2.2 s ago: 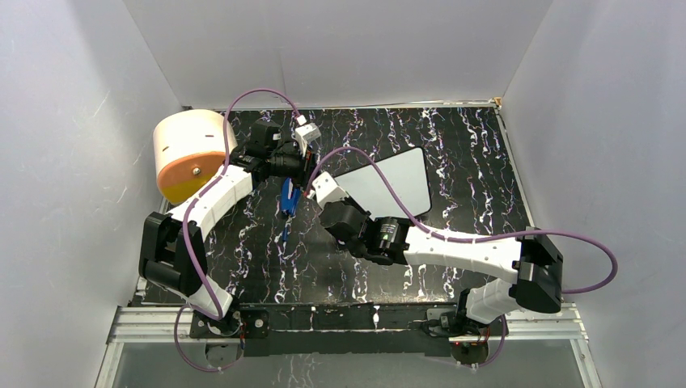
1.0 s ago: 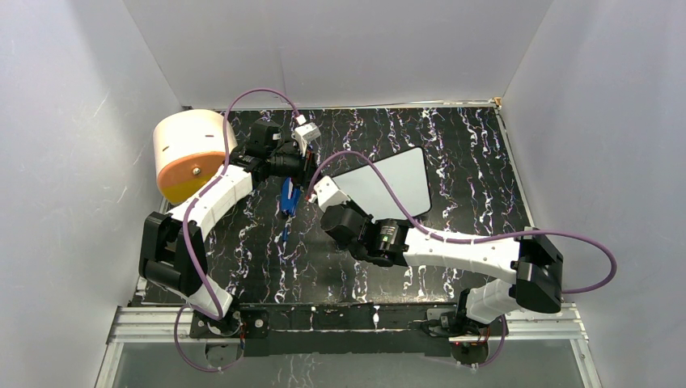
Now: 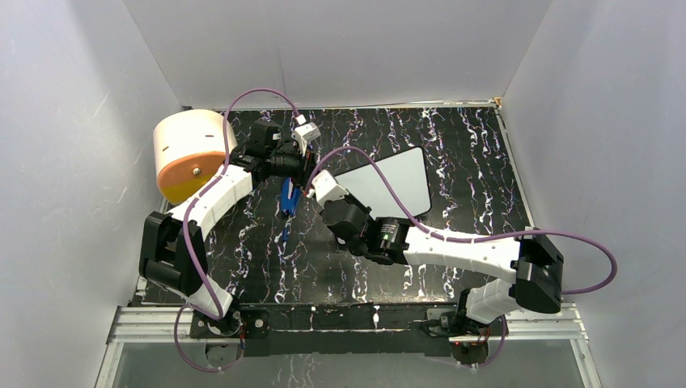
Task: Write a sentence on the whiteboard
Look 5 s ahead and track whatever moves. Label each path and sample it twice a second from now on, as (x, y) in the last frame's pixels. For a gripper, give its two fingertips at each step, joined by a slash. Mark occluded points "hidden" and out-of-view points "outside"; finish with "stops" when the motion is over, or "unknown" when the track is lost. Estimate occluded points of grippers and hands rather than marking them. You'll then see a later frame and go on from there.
robot's right gripper: (344, 198)/(346, 195) (345, 194)/(348, 192) (354, 203)/(357, 200) stops

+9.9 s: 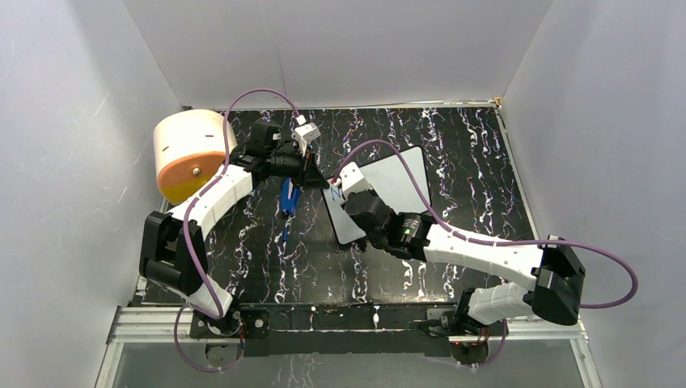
blue whiteboard marker: (347, 206) (349, 207) (352, 208) (353, 209) (352, 207) (353, 205) (359, 201) (368, 197) stops
robot's right gripper: (361, 198)/(364, 196) (362, 201)/(365, 199) (366, 204)/(369, 202) (366, 205)/(369, 203) (365, 201)/(368, 199) (366, 197)/(369, 195) (367, 193)/(370, 191) (375, 192)/(378, 190) stops

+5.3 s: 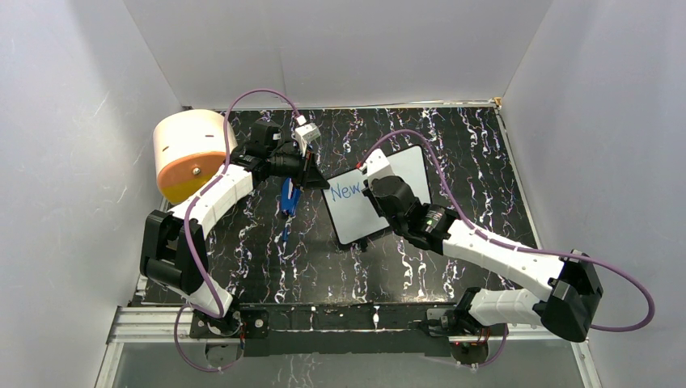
robot's right gripper: (377, 189)/(381, 188) (379, 190)/(382, 188) (380, 191)/(383, 189) (379, 192)/(382, 190) (379, 194)/(382, 192) (381, 205)/(384, 203) (379, 206)/(382, 204) (375, 204)/(378, 202) (383, 195)/(386, 193) stops

